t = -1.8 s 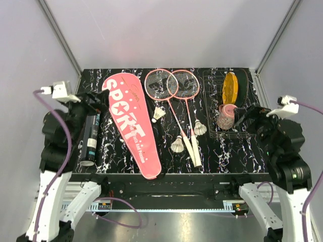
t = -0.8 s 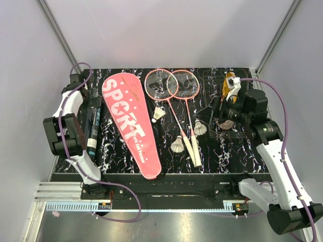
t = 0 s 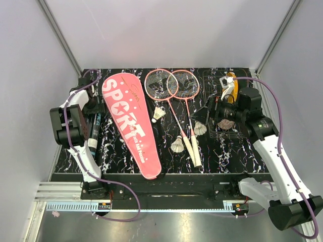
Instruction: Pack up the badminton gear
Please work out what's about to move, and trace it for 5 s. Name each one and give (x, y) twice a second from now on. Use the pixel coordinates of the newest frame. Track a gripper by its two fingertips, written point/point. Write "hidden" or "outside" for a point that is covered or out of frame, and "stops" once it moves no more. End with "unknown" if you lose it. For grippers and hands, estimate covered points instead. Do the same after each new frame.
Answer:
black shuttlecock tube: (94, 132) (96, 133) (117, 136) (131, 127) (136, 122) (138, 125) (139, 125) (140, 125) (141, 124) (139, 126) (136, 126)
clear round tube lid: hidden hidden (139, 97) (144, 93) (153, 94) (158, 98) (161, 98) (162, 99) (168, 99) (176, 97) (190, 111)
robot's left gripper: (89, 118)/(102, 116) (89, 115)/(102, 114) (112, 112)/(125, 113) (131, 109)/(142, 116) (138, 109)/(147, 120) (141, 111)/(150, 122) (143, 111)/(151, 122) (143, 111)/(151, 122) (147, 109)/(154, 120) (145, 111)/(153, 122) (139, 111)/(148, 121)
robot's right gripper: (190, 116)/(200, 113) (190, 115)/(201, 112) (187, 111)/(199, 114) (180, 101)/(189, 102) (165, 92)/(170, 91) (154, 97)/(158, 97) (153, 98)/(157, 98) (155, 98)/(155, 98) (165, 97)/(165, 97) (173, 94)/(173, 94) (193, 111)/(193, 111)

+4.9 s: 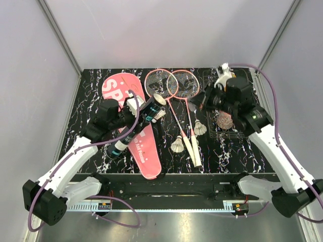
black shuttlecock tube: (136, 127) (134, 120) (134, 120) (134, 120) (134, 120) (135, 122) (135, 127) (135, 132) (136, 132) (136, 131) (137, 129)
clear round tube lid: (191, 104) (186, 159) (181, 162) stops
white feather shuttlecock: (177, 145) (177, 145) hidden hidden (177, 144) (181, 122) (177, 115) (170, 119) (168, 119) (164, 117) (160, 114)
robot's left gripper: (140, 112)/(149, 122) (134, 107)/(144, 116) (133, 106)/(144, 116) (133, 107)/(144, 116) (133, 107)/(144, 116) (134, 107)/(144, 117) (139, 114)/(147, 125) (142, 120)/(148, 133) (144, 121)/(150, 135) (144, 121)/(150, 134) (143, 119)/(149, 132)
robot's right gripper: (189, 100)/(189, 100) (182, 157)/(182, 157) (174, 166)/(174, 166) (167, 151)/(178, 145) (177, 146)/(184, 141) (182, 137)/(182, 137) (183, 105)/(183, 105) (177, 120)/(177, 120) (173, 119)/(175, 119) (165, 117)/(171, 115) (153, 118)/(164, 117)

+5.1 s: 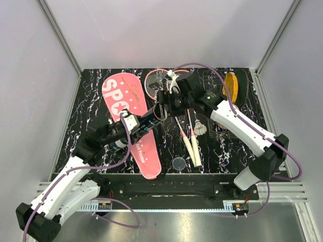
black shuttlecock tube: (137, 129) (132, 124) (122, 116) (122, 116) (123, 116) (124, 117) (132, 123) (134, 124) stops
white feather shuttlecock: (159, 113) (150, 105) (136, 95) (137, 95) (137, 96) (139, 97) (150, 104) (154, 106) hidden hidden hidden
white feather shuttlecock: hidden (158, 114) (158, 114) (158, 114) (158, 115) (167, 110) (175, 86) (163, 96) (156, 102) (157, 104) (156, 106)
robot's left gripper: (142, 118)/(149, 131) (133, 112)/(143, 123) (119, 105)/(132, 114) (120, 105)/(133, 115) (121, 106)/(133, 115) (122, 106)/(135, 116) (133, 111)/(143, 123) (135, 113)/(144, 124) stops
robot's right gripper: (152, 117)/(166, 115) (164, 98)/(180, 97) (165, 100)/(175, 101) (158, 106)/(165, 105) (157, 111)/(161, 111) (165, 106)/(165, 106) (178, 81)/(178, 81) (162, 94)/(162, 94) (149, 105)/(153, 103) (160, 97)/(162, 97) (155, 105)/(155, 105)

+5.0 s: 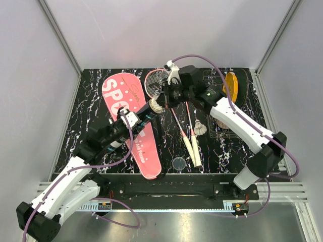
white feather shuttlecock: (156, 106) (154, 107) hidden hidden (150, 103) (149, 102) (149, 102) (149, 102) (150, 103) (150, 103) (154, 107)
white feather shuttlecock: (200, 128) (200, 128) (200, 128) (200, 128) (200, 128) hidden hidden hidden hidden hidden (176, 107)
robot's left gripper: (136, 114)/(145, 126) (135, 117)/(143, 128) (133, 116)/(142, 127) (131, 118)/(141, 129) (130, 112)/(140, 123) (130, 111)/(140, 122) (130, 112)/(141, 122) (131, 112)/(141, 122) (131, 112)/(141, 122) (131, 112)/(141, 123) (135, 114)/(144, 125)
robot's right gripper: (154, 105)/(154, 105) (148, 111)/(149, 111) (147, 111)/(148, 110) (144, 113)/(145, 112) (163, 108)/(180, 104) (185, 122)/(200, 126) (193, 122)/(202, 129) (190, 121)/(198, 127) (195, 123)/(197, 124) (193, 117)/(193, 117) (178, 113)/(178, 113)

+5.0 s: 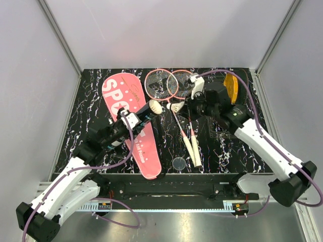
white feather shuttlecock: (154, 107) (159, 113) hidden hidden hidden hidden hidden hidden hidden hidden hidden
white feather shuttlecock: (176, 107) (173, 110) (166, 115) (160, 109) (157, 107) (153, 107) hidden (154, 108) (155, 108) hidden (156, 108)
robot's left gripper: (135, 114)/(144, 126) (140, 117)/(147, 130) (142, 119)/(149, 132) (138, 115)/(146, 128) (137, 115)/(145, 127) (135, 116)/(144, 128) (132, 116)/(141, 128) (135, 115)/(144, 127) stops
robot's right gripper: (178, 113)/(178, 113) (176, 116)/(176, 116) (162, 119)/(162, 119) (167, 111)/(173, 108) (159, 108)/(159, 108) (147, 113)/(147, 113) (142, 114)/(143, 114) (150, 108)/(156, 107) (149, 112)/(149, 112) (149, 112)/(151, 111) (155, 110)/(155, 110)

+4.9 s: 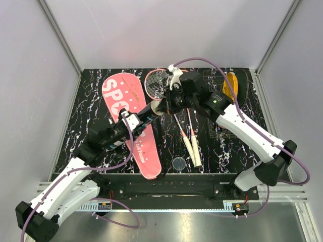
black shuttlecock tube: (135, 126) (134, 128) (135, 126) (132, 123) (118, 112) (118, 112) (125, 118) (136, 126) (137, 130) (138, 133) (139, 133)
clear round tube lid: (179, 163) (179, 163) (179, 163) (179, 163) (179, 163) (179, 163) (179, 150) (176, 132) (171, 127) (168, 125) (167, 124)
white feather shuttlecock: (156, 108) hidden (157, 108) (151, 103) (130, 91) (130, 91) (141, 98) (157, 110) (161, 117) (163, 121) (164, 122)
robot's left gripper: (138, 114)/(146, 126) (135, 118)/(143, 130) (137, 115)/(146, 127) (132, 112)/(142, 123) (113, 104)/(127, 111) (113, 104)/(127, 111) (120, 105)/(133, 114) (144, 120)/(150, 133) (146, 123)/(151, 137) stops
robot's right gripper: (157, 109)/(157, 109) (147, 114)/(147, 114) (168, 104)/(171, 103) (168, 108)/(173, 108) (171, 156)/(180, 153) (173, 169)/(177, 166) (176, 160)/(176, 160) (169, 119)/(169, 119) (165, 122)/(165, 122) (162, 127)/(162, 127) (163, 123)/(163, 123)

